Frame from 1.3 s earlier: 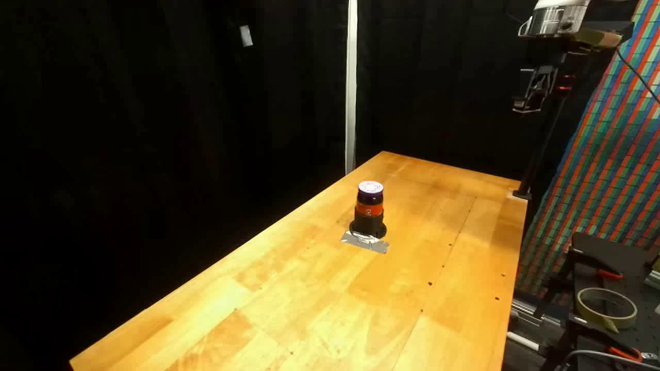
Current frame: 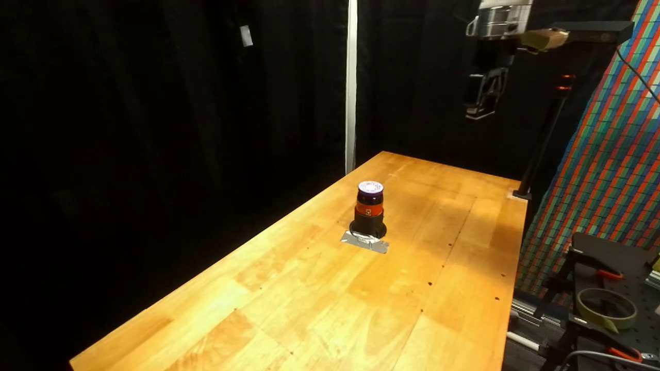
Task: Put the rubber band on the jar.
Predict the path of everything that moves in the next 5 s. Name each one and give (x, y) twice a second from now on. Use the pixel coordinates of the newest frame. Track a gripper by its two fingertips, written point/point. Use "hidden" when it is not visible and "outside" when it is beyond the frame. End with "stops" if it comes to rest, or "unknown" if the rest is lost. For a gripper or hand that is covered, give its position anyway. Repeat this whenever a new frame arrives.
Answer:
thin rubber band: (481, 115) (427, 139) (393, 166) (372, 179) (365, 186) (365, 190) (370, 191) (376, 193) (379, 197) stops
gripper: (487, 115)/(471, 124) (436, 135)/(419, 147) (402, 161)/(383, 174) (379, 175)/(360, 187) (374, 182)/(355, 194) (372, 184)/(353, 196) (384, 184)/(366, 198) (392, 187)/(375, 201) (403, 195)/(388, 208) (404, 200)/(395, 207) (394, 198)/(393, 199)

